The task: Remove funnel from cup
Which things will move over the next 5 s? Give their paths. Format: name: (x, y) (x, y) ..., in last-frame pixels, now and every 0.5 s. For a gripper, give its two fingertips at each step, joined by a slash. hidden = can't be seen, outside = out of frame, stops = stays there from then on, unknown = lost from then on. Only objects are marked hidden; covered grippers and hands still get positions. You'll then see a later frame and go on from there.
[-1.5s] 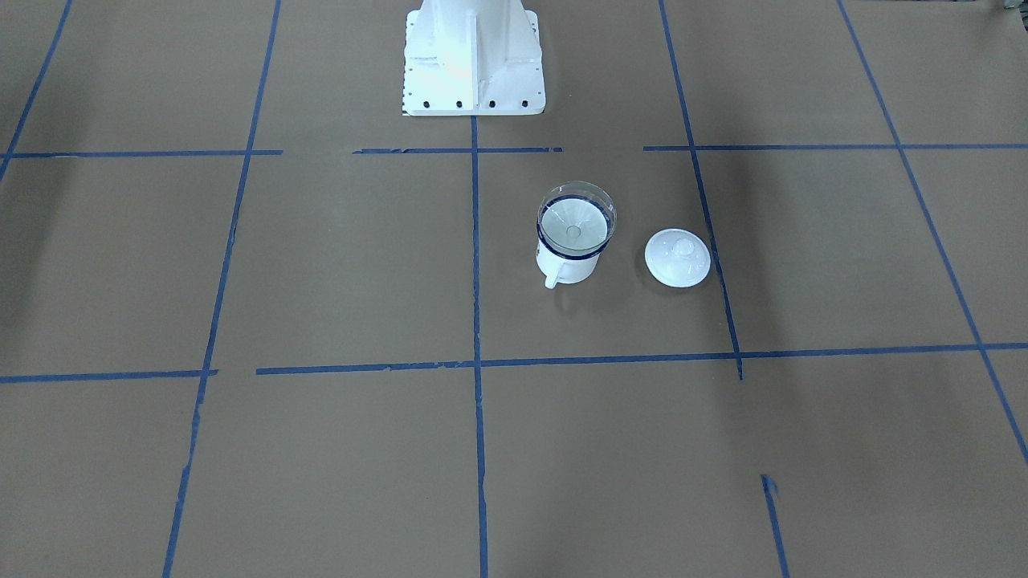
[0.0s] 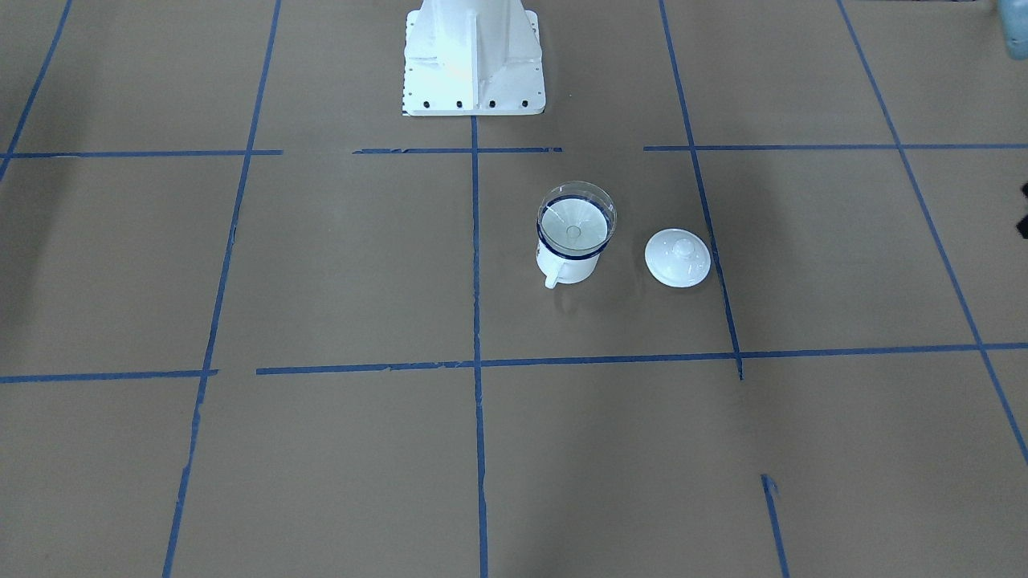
robot's left gripper: outside (914, 235)/(840, 223) (789, 253)/(724, 239) (719, 249)/(662, 244) (719, 253)/(663, 249) (724, 259)/(669, 256) (711, 256)/(662, 253) (703, 253)/(660, 250) (697, 253)/(665, 251) stops

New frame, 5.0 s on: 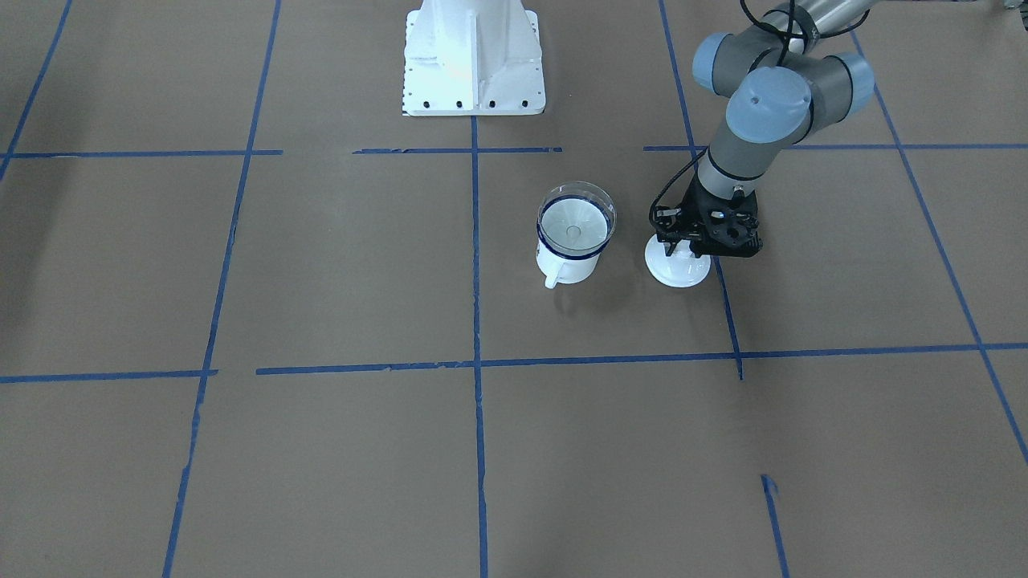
clear plastic funnel: (575, 220) (575, 220) (575, 220) (575, 220) (575, 220) (575, 220) (575, 220) (575, 220) (574, 219) (576, 218) (605, 223)
robot's left gripper: (696, 254)/(669, 252) (695, 253)/(674, 252) (695, 248)/(675, 247) (696, 247)/(673, 246) (717, 222)/(660, 219) (711, 201)/(648, 201) (671, 211)/(611, 214) (639, 209)/(591, 212) (620, 214)/(604, 215) (610, 216)/(606, 216) (624, 220)/(621, 220)

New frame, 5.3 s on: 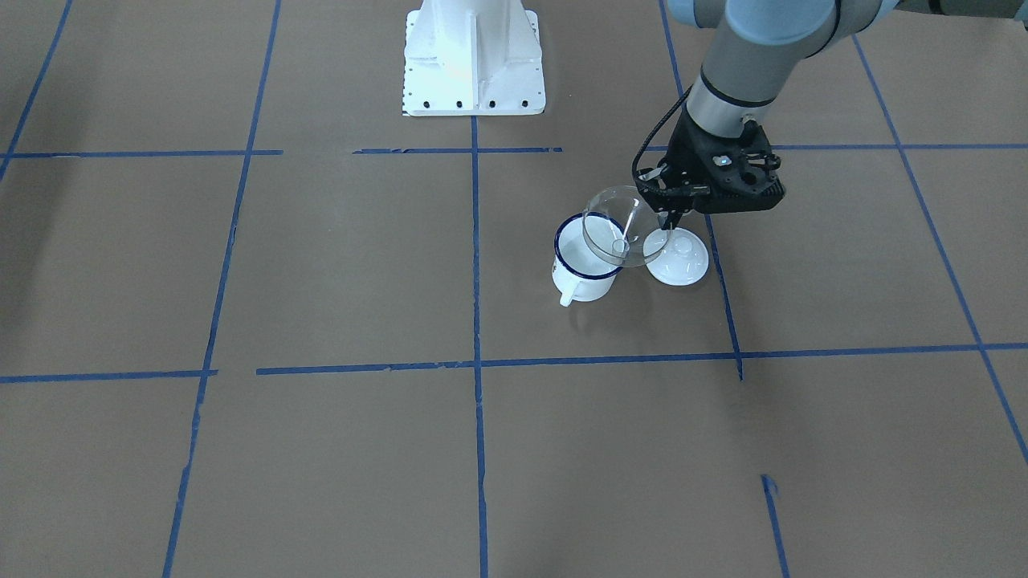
clear plastic funnel: (625, 226) (659, 297) (694, 368) (706, 397) (714, 420) (721, 439) (715, 434) (712, 432) stops
robot's left gripper: (666, 227)/(663, 227) (705, 243)/(702, 242) (736, 358)/(732, 358) (792, 446)/(789, 446) (761, 432)/(758, 432) (761, 432)/(758, 432) (754, 427)/(751, 427) (756, 422)/(736, 421) (769, 412)/(711, 408) (768, 374)/(709, 359) (760, 315)/(700, 303)

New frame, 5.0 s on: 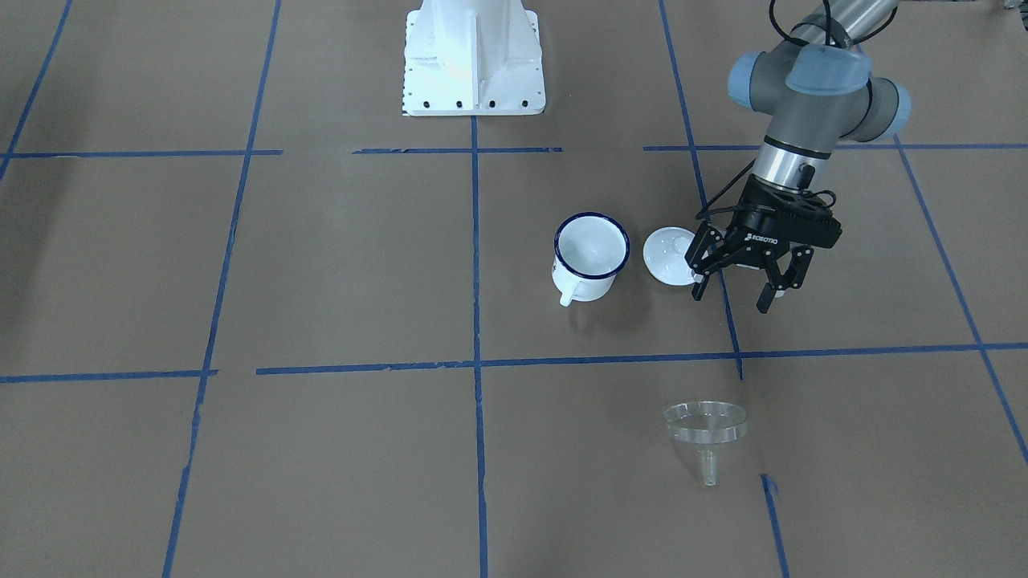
white round lid: (676, 255) (676, 255) (676, 255) (676, 255) (676, 255) (676, 255) (676, 255) (676, 255) (676, 255) (677, 252) (681, 230)
robot's left gripper: (759, 312)/(699, 301) (742, 283)/(686, 275) (733, 268)/(678, 263) (728, 271)/(678, 267) (721, 269)/(671, 265) (712, 265)/(665, 261) (706, 264)/(669, 261) (702, 258)/(668, 255) (699, 255)/(668, 253) (692, 255)/(673, 253) (699, 236)/(679, 235)

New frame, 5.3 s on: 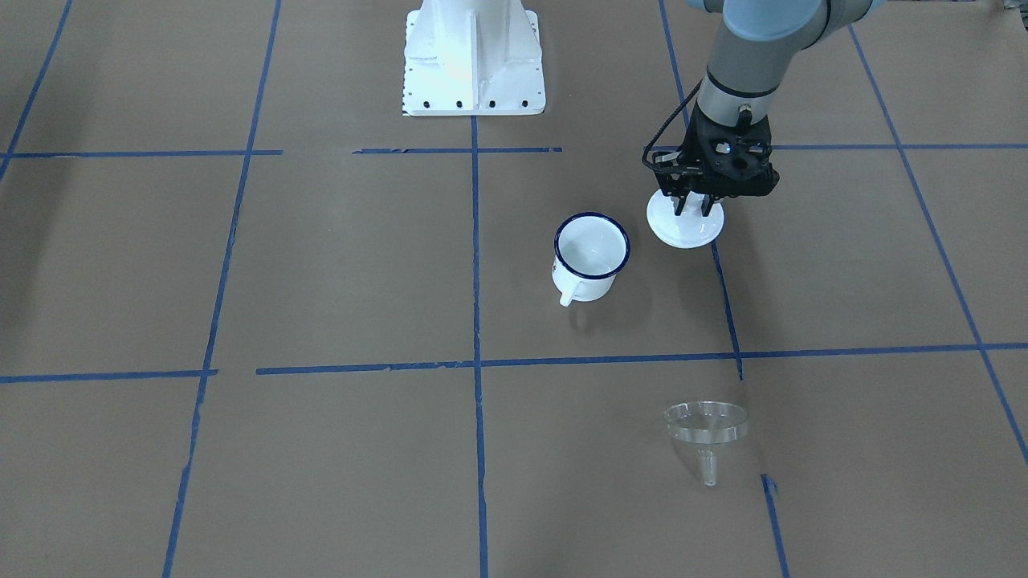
white round lid: (684, 215) (655, 213) (621, 222) (596, 229) (594, 236) stops
robot's left gripper: (702, 214)/(679, 213) (658, 208)/(634, 206) (619, 224)/(597, 223) (612, 233)/(590, 232) (609, 242)/(587, 240) (609, 241)/(587, 239) (614, 240)/(582, 238) (630, 234)/(569, 228) (691, 232)/(624, 222) (931, 271)/(850, 255) outside

